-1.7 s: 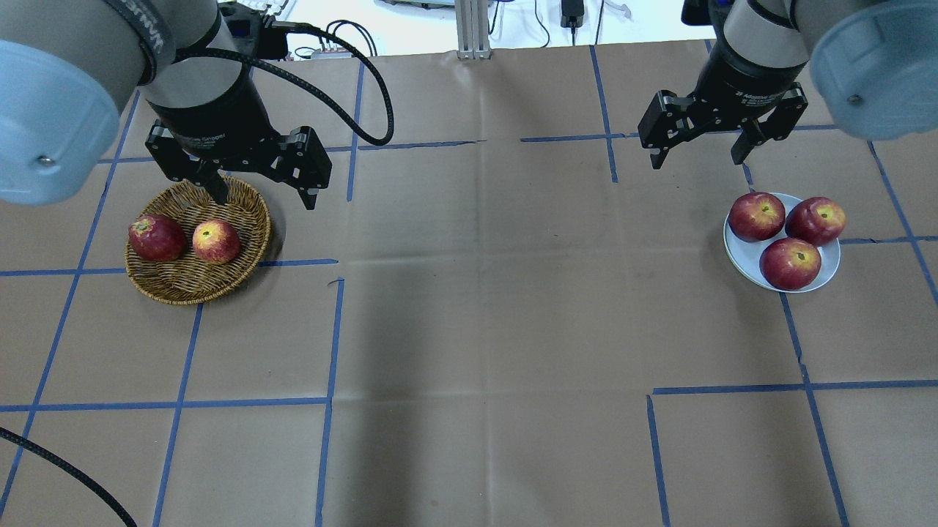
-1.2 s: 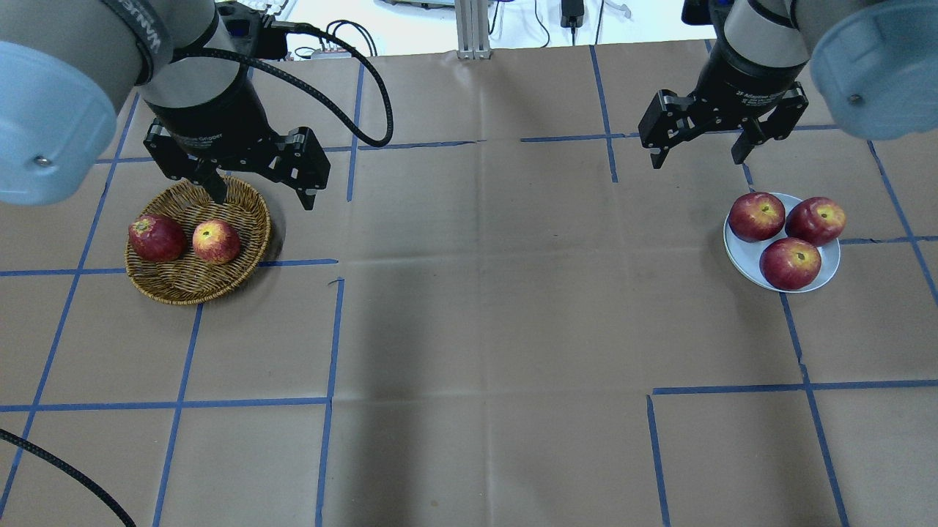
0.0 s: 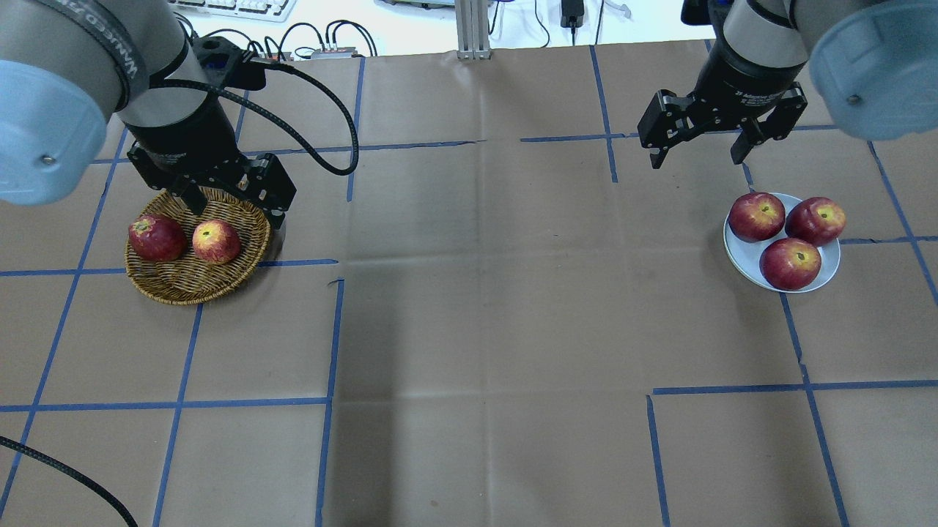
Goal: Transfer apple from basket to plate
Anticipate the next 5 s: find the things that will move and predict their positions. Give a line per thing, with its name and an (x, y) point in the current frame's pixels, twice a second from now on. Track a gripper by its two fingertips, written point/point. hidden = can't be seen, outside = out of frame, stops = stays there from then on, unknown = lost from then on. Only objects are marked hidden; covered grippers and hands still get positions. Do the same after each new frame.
red-yellow apple: (215, 242) (215, 242) (215, 242) (215, 242) (215, 242) (214, 242) (208, 227) (251, 217) (354, 216) (454, 220) (498, 231)
robot's left gripper: (206, 207)/(277, 219) (193, 212)/(255, 222) (176, 213)/(230, 222) (182, 225)/(229, 235) (192, 239)/(238, 247) (201, 240)/(234, 246) (198, 226)/(227, 230) (221, 215)/(255, 217) (340, 219)/(375, 215) (446, 218)/(479, 214) (485, 231)/(516, 228)

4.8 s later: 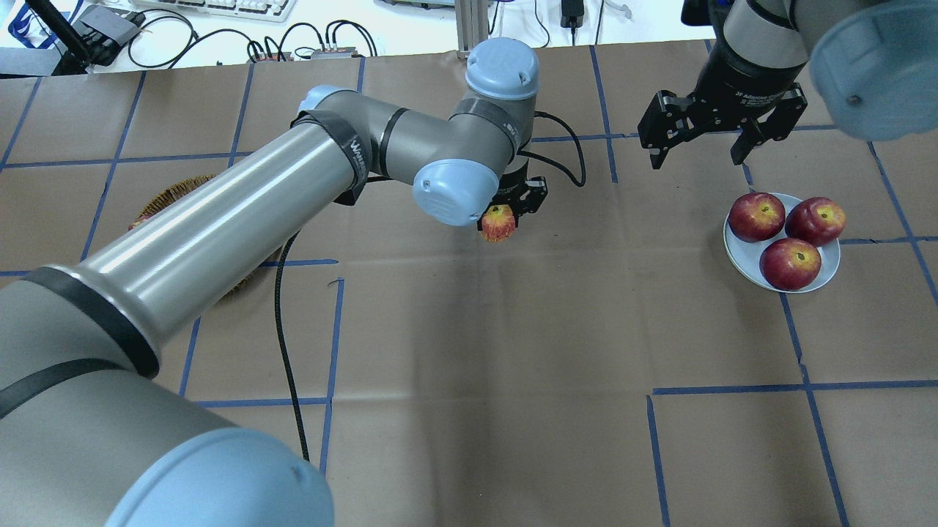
red-yellow apple: (497, 221) (499, 244) (492, 251) (490, 246) (490, 246) (490, 246) (490, 246) (490, 246) (490, 246) (490, 245) (497, 236)
robot's left gripper: (478, 223)/(509, 220) (481, 245)/(511, 243) (474, 251)/(504, 249) (451, 226)/(501, 222) (343, 193)/(408, 191) (262, 201)/(340, 206) (245, 209)/(324, 219) (243, 217)/(322, 227) stops
robot's right gripper: (657, 162)/(731, 158) (657, 162)/(731, 158) (657, 162)/(731, 158) (657, 162)/(731, 158) (656, 162)/(730, 158) (627, 155)/(700, 152) (506, 175)/(570, 175) (459, 217)/(515, 217) (462, 240)/(513, 239) (467, 242)/(513, 241) (477, 231)/(509, 231)

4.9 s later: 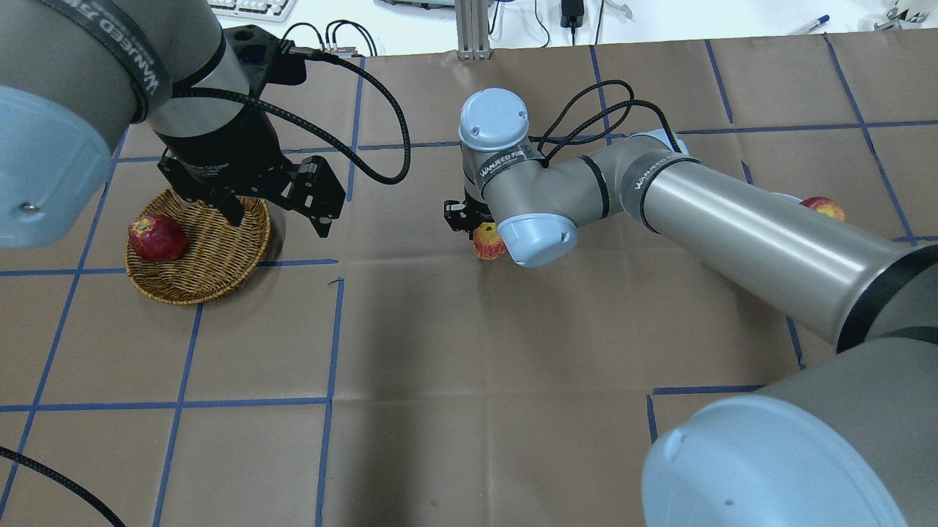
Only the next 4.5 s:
red-yellow apple: (491, 240) (550, 209) (655, 208) (760, 207) (810, 211) stops
robot's right gripper: (476, 233)/(508, 233) (534, 198)/(569, 198) (684, 173)/(721, 170) (779, 195)/(813, 190) (785, 210)/(817, 204) (783, 214)/(816, 209) (779, 207)/(833, 197) (777, 172)/(835, 158) (701, 159)/(767, 150) (656, 176)/(731, 173)

